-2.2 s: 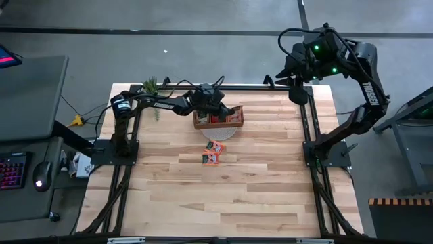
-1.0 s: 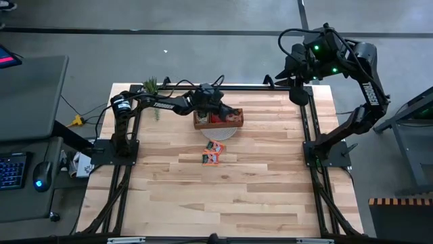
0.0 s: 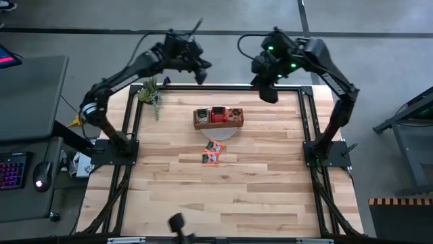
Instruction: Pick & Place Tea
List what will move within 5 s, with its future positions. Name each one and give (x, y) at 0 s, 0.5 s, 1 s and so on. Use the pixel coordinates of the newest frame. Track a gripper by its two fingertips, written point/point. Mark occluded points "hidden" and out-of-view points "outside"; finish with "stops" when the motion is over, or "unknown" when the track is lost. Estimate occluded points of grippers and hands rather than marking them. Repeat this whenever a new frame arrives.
robot's left gripper: (213, 66)/(213, 66) (186, 75)/(186, 75) (170, 96)/(170, 96) (165, 99)/(165, 99) stops
robot's right gripper: (251, 89)/(251, 85) (240, 98)/(240, 95) (236, 98)/(236, 95) (238, 115)/(238, 112) (238, 113)/(239, 111) (237, 110)/(237, 107) (232, 107)/(232, 105) stops

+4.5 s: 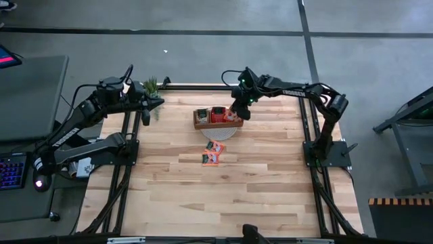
robot's right gripper: (231, 110)/(232, 106) (231, 107)/(231, 107) (235, 104)/(235, 104) (237, 113)/(237, 113) (232, 109)/(232, 109) (234, 109)/(234, 109) (233, 113)/(233, 113) (233, 116)/(233, 116) (231, 114)/(231, 114) (231, 115)/(230, 111) (228, 112)/(228, 105)

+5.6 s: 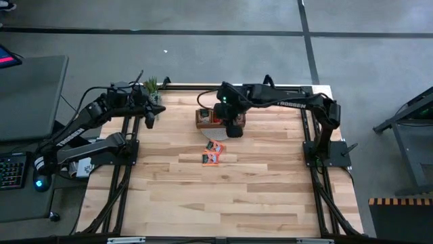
robot's left gripper: (166, 108)/(166, 108) (170, 120)/(170, 120) (178, 131)/(178, 131) (187, 143)/(187, 143) (198, 152)/(198, 152) (202, 154)/(202, 154) (199, 155)/(199, 155) (197, 158)/(197, 158) (194, 158)/(199, 158) (198, 161)/(203, 160) (199, 161)/(204, 160)
robot's right gripper: (220, 125)/(219, 120) (214, 135)/(214, 135) (214, 146)/(214, 146) (216, 151)/(216, 151) (215, 157)/(215, 157) (214, 159)/(214, 159) (216, 161)/(216, 161) stops

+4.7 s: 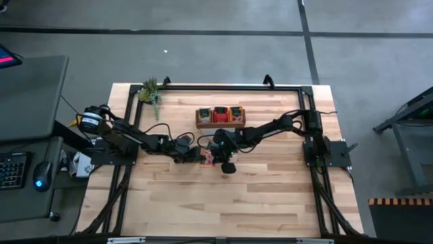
orange tea packet: (208, 160) (208, 160) (208, 160) (208, 159) (209, 158) (210, 151) (215, 124) (221, 104) (229, 107) (234, 112) (234, 113)
robot's left gripper: (198, 162)/(203, 161) (200, 161)/(206, 160) (202, 161)/(205, 161) (203, 162)/(203, 162) (203, 161)/(203, 161) (208, 155)/(208, 155) (210, 126)/(210, 126) (217, 100)/(217, 100) (227, 102)/(227, 102) (234, 107)/(234, 107) (234, 111)/(234, 111)
robot's right gripper: (214, 163)/(214, 163) (214, 163)/(214, 163) (214, 163)/(214, 163) (214, 163)/(214, 163) (216, 157)/(216, 157) (229, 142)/(229, 142) (242, 127)/(242, 127) (257, 110)/(257, 109) (269, 97)/(269, 97) (272, 99)/(272, 99) (272, 99)/(272, 99)

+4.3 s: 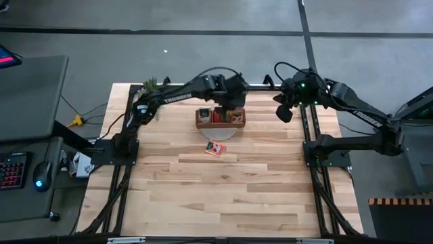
robot's left gripper: (235, 103)/(235, 103) (234, 110)/(234, 110) (233, 112)/(233, 112) (233, 112)/(233, 112) (234, 113)/(234, 113) (233, 111)/(233, 114) (232, 99)/(232, 102) (228, 100)/(229, 103) (219, 78)/(221, 81) (200, 66)/(202, 69) (187, 80)/(189, 83)
robot's right gripper: (272, 99)/(272, 99) (272, 99)/(272, 99) (273, 100)/(273, 99) (273, 100)/(273, 99) (272, 100)/(273, 99) (272, 100)/(273, 99) (272, 100)/(273, 99) (272, 101)/(272, 100) (251, 105)/(251, 104) (237, 107)/(237, 104) (235, 110)/(235, 102)

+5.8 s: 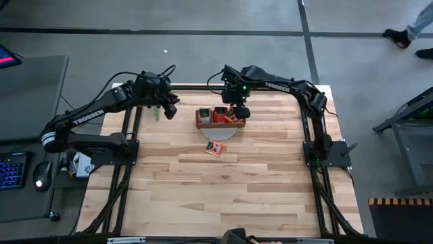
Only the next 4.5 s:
orange tea packet: (233, 115) (232, 115) (231, 115) (229, 115) (229, 111) (231, 104) (232, 110) (235, 113) stops
robot's right gripper: (233, 114)/(231, 107) (232, 111)/(231, 107) (232, 109)/(232, 109) (231, 107)/(231, 107) (231, 102)/(231, 102) (233, 98)/(233, 98) (234, 105)/(234, 105) (238, 108)/(238, 108) (238, 112)/(238, 112) (239, 113)/(239, 113)

